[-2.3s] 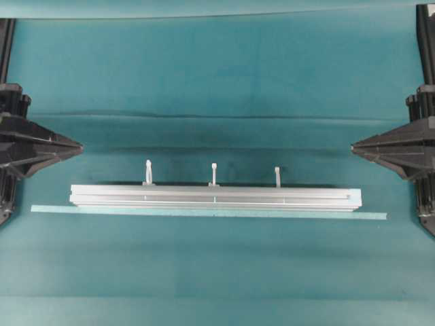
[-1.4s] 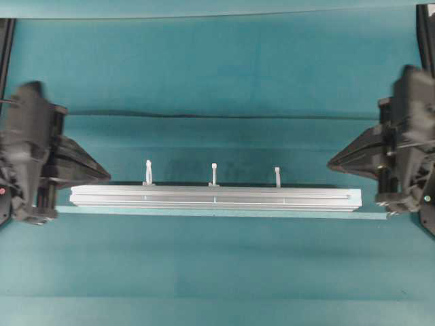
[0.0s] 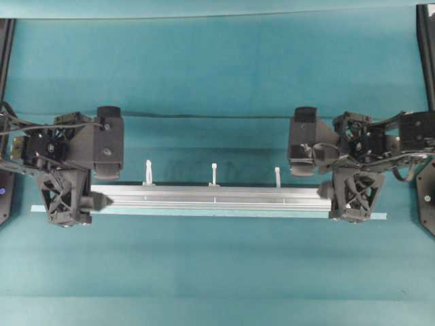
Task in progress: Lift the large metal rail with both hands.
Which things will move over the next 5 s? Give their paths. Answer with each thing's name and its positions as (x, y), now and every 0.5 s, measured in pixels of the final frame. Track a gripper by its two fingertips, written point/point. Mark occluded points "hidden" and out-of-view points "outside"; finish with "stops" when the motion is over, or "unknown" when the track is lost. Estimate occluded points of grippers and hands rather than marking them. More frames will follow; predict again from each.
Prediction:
large metal rail: (215, 198) (215, 198) (215, 198) (215, 198) (215, 198) (215, 198) (217, 195) (219, 185) (219, 173) (220, 163) (223, 150)
left gripper: (113, 202)/(114, 164) (121, 209)/(123, 167) (130, 213)/(131, 174) (134, 216)/(136, 180) (136, 212)/(137, 184) (137, 207)/(137, 187) (136, 205)/(137, 185) (131, 196)/(132, 175) (121, 186)/(121, 162) (114, 177)/(115, 151) (109, 166)/(110, 138)
right gripper: (317, 192)/(317, 165) (310, 205)/(310, 166) (305, 211)/(305, 174) (302, 216)/(302, 181) (299, 214)/(299, 186) (298, 211)/(298, 190) (301, 207)/(301, 186) (311, 197)/(311, 175) (323, 187)/(323, 163) (333, 178)/(333, 152) (345, 167)/(345, 139)

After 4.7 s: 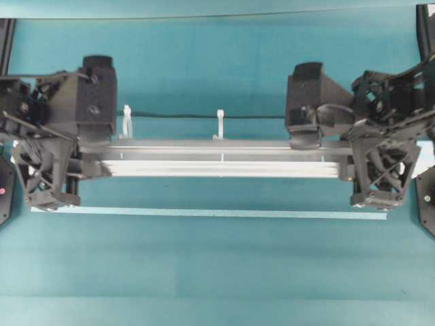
large metal rail: (222, 158) (224, 144) (219, 134) (218, 134) (215, 152) (213, 168) (213, 177) (214, 185) (215, 194) (215, 196) (215, 198)
left gripper: (112, 174)/(113, 146) (107, 161)/(108, 132) (97, 153)/(98, 122) (98, 153)/(98, 122) (108, 168)/(108, 140) (118, 181)/(119, 156) (125, 188)/(126, 166) (131, 195)/(132, 174) (137, 201)/(138, 182) (138, 205)/(138, 185) (137, 207)/(138, 188)
right gripper: (339, 175)/(339, 147) (349, 161)/(349, 133) (347, 153)/(347, 124) (346, 153)/(346, 124) (329, 168)/(329, 141) (312, 182)/(312, 158) (305, 190)/(306, 168) (301, 198)/(301, 177) (296, 205)/(296, 185) (295, 208)/(296, 188) (296, 210)/(296, 190)

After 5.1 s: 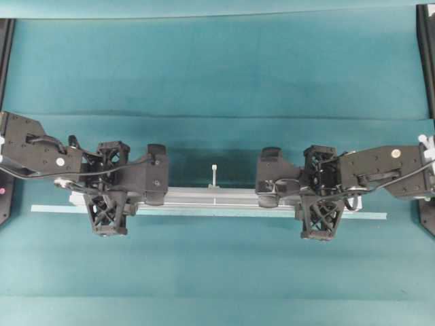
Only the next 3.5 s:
left gripper: (137, 208)/(138, 188) (137, 208)/(138, 188) (137, 208)/(138, 188) (138, 208)/(139, 188) (138, 210)/(139, 184) (139, 213)/(139, 181) (138, 206)/(139, 169) (133, 195)/(132, 157)
right gripper: (296, 211)/(296, 191) (296, 211)/(296, 191) (297, 211)/(297, 191) (298, 211)/(298, 190) (297, 212)/(297, 186) (296, 214)/(297, 183) (296, 207)/(297, 171) (286, 199)/(288, 161)

